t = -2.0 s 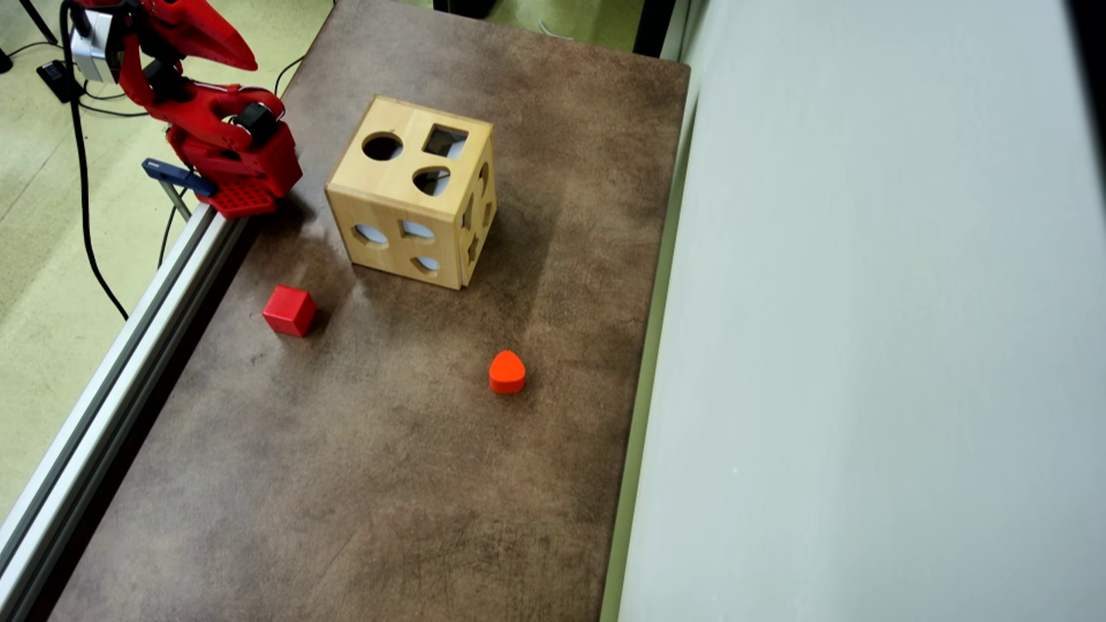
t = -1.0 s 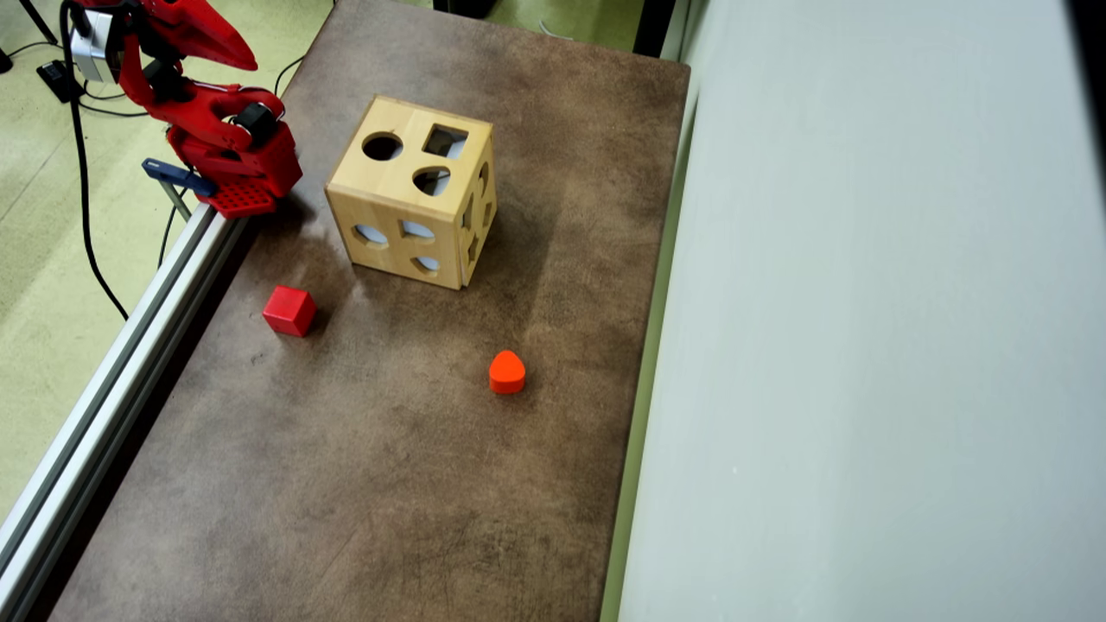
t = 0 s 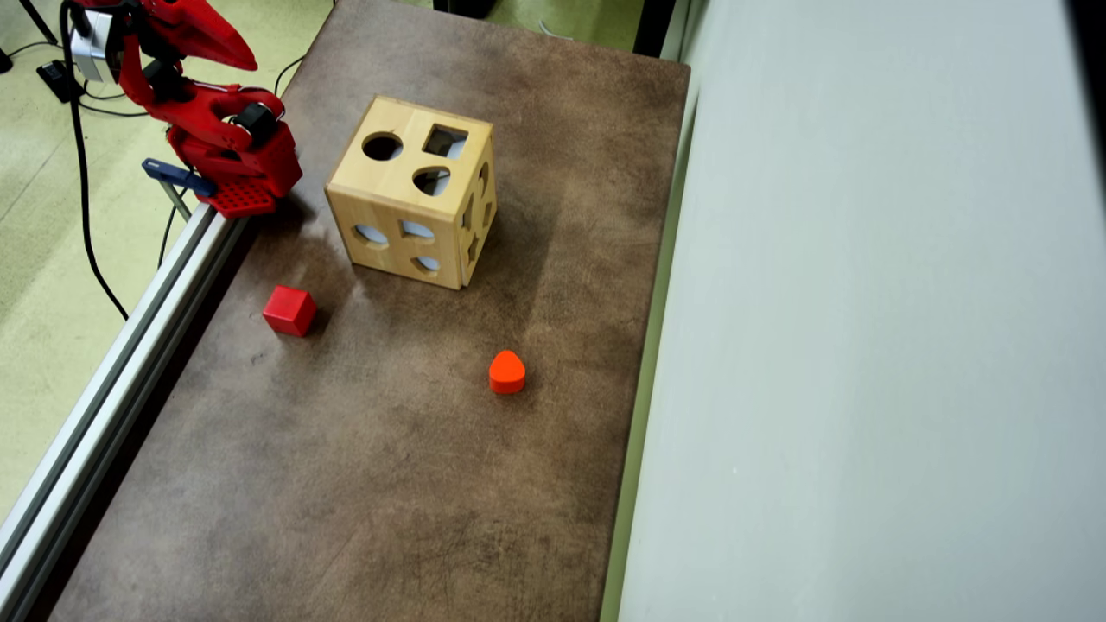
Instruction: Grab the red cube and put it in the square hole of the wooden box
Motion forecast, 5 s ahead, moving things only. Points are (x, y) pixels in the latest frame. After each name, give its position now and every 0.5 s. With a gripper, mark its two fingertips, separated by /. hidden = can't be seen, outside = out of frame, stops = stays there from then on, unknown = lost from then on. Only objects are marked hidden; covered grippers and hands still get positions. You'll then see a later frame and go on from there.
gripper: (270, 69)/(270, 69) (277, 75)/(276, 75) (306, 163)/(306, 163) (245, 219)/(245, 220) (264, 282)/(264, 282) (270, 291)/(270, 292) (290, 287)/(290, 288) (291, 287)/(291, 287) (290, 291)/(288, 293) (271, 283)/(240, 319) (278, 280)/(250, 319)

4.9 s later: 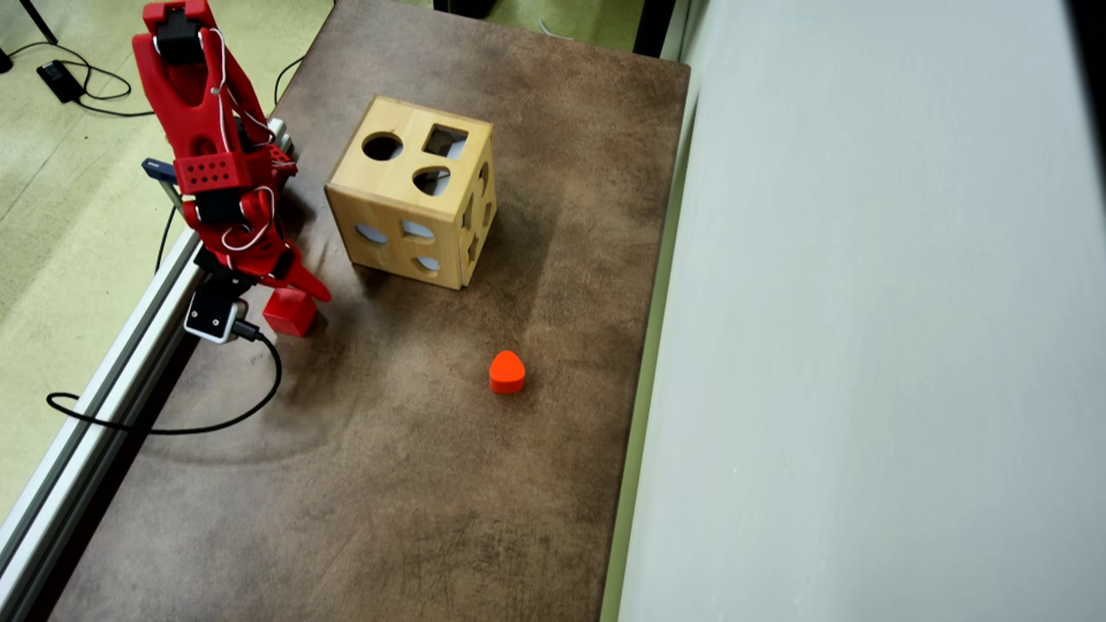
red cube: (289, 311) (289, 311) (288, 311) (285, 312) (276, 315) (282, 268) (292, 207) (363, 139) (419, 123) (433, 112) (440, 115)
gripper: (277, 276)/(249, 315) (280, 289)/(252, 327) (281, 290)/(254, 329) (282, 288)/(269, 308) (281, 292)/(268, 310) (260, 295)/(238, 307) (305, 223)/(283, 236) (378, 132)/(366, 150) (420, 122)/(409, 141) (437, 101)/(428, 119) (437, 101)/(428, 120)

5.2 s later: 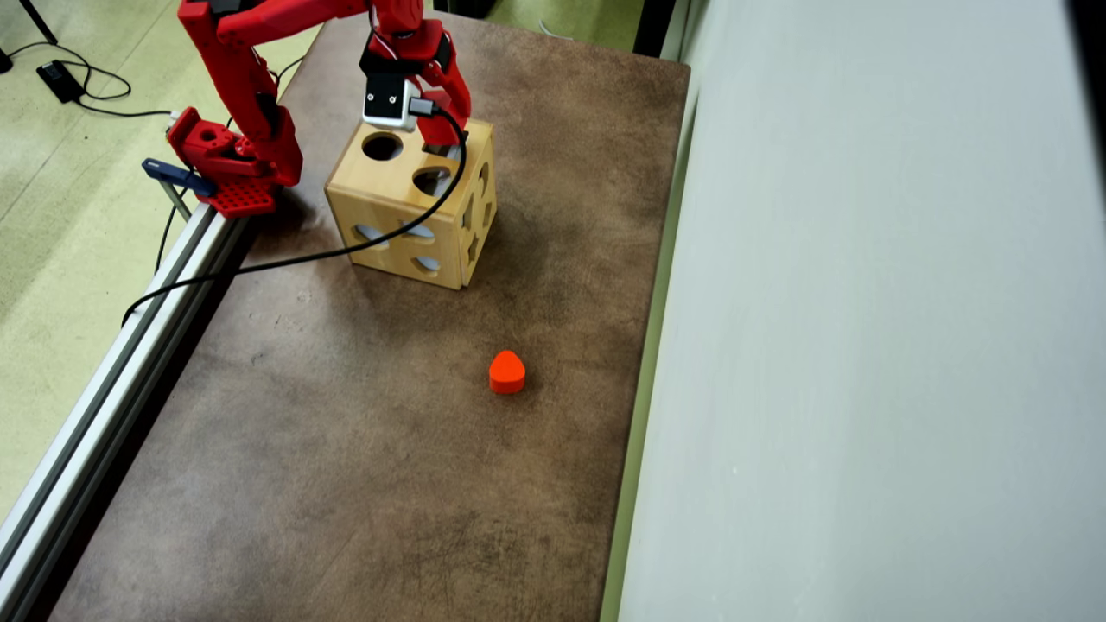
gripper: (439, 115)/(430, 132) (439, 125)/(429, 142) (439, 117)/(431, 134) (433, 117)/(422, 133) (434, 129)/(422, 145) (434, 129)/(422, 145) (427, 130)/(404, 160) (384, 41)/(363, 89) outside/(309, 54) outside/(244, 32) outside/(155, 29)

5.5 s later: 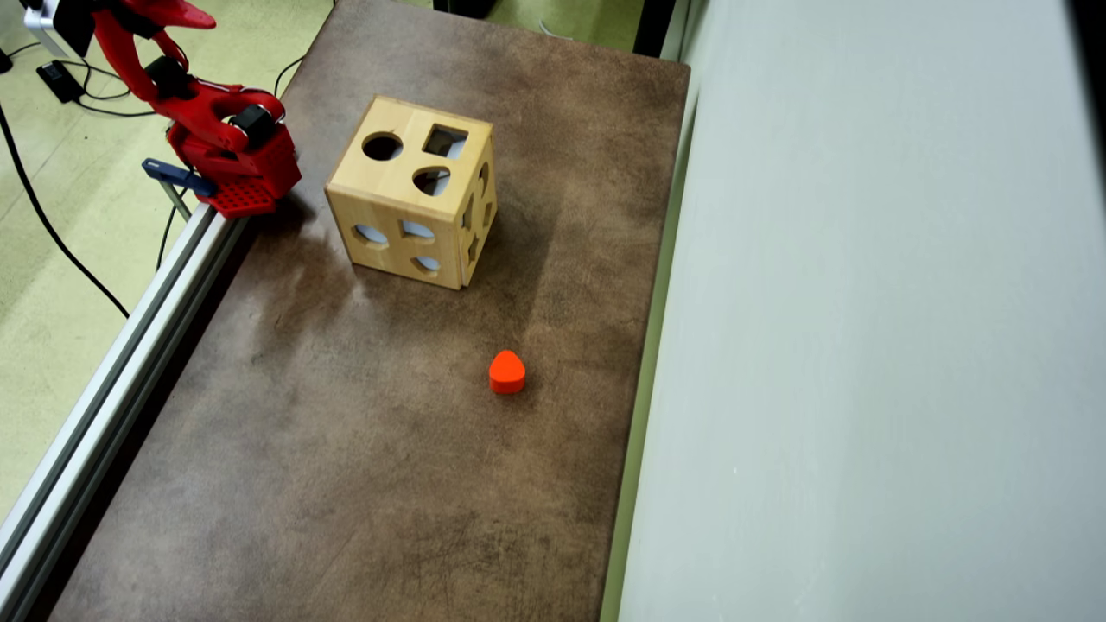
gripper: (232, 26)/(191, 71) (257, 58)/(214, 98) (259, 61)/(256, 63) (275, 61)/(274, 62) stops

